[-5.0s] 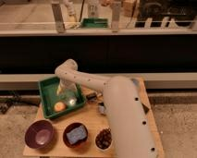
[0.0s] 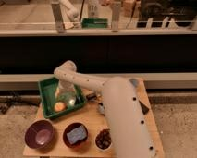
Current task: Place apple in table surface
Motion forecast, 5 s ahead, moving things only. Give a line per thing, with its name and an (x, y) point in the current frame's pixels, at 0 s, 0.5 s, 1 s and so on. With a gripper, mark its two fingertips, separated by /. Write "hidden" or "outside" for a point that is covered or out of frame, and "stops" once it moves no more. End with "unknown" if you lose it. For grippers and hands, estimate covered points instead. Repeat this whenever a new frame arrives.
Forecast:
red and yellow apple: (60, 107) (60, 107) (60, 107) (61, 107) (61, 106) (62, 106) (62, 106) (63, 106) (64, 105) stops
robot's right gripper: (75, 93)/(57, 96) (75, 93)/(57, 97) (74, 94)/(56, 98) (74, 94)/(56, 98) (73, 96)/(54, 101) (70, 100)/(51, 105) (68, 103)/(51, 108) (65, 106)/(56, 109) (66, 105)/(58, 107) (64, 104)/(62, 105) (66, 103)/(63, 104)

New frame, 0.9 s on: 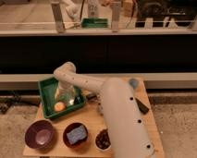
red and yellow apple: (60, 107) (61, 107) (61, 106) (62, 106) (62, 106) (63, 106) (63, 105) (64, 105) (65, 105) (68, 105) (71, 104)
robot's right gripper: (74, 94)/(56, 97) (74, 93)/(56, 97) (73, 96)/(54, 100) (71, 100)/(52, 104) (69, 103)/(50, 107) (65, 106)/(55, 109) (67, 105)/(57, 108) (64, 104)/(62, 105) (66, 103)/(62, 104) (68, 102)/(65, 102) (73, 102)/(72, 102)

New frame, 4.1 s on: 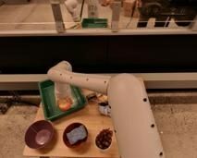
red and yellow apple: (65, 105) (68, 105) (72, 104) (76, 104) (79, 104) (83, 104) (87, 103) (90, 103) (94, 103) (98, 103) (101, 102)
robot's right gripper: (66, 103)/(63, 104) (69, 102)/(66, 102) (74, 102)/(73, 102) (79, 100)/(78, 100) (87, 99)/(86, 99) (94, 97)/(92, 97) (95, 99)/(94, 99) (97, 100)/(96, 100) (99, 100)/(98, 100) (100, 101)/(99, 101) (101, 101)/(100, 101)

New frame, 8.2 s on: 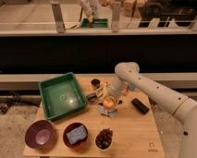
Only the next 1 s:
red and yellow apple: (109, 104) (110, 104) (108, 108)
robot's right gripper: (108, 102)/(107, 102) (110, 102)/(107, 102) (113, 108)/(100, 104)

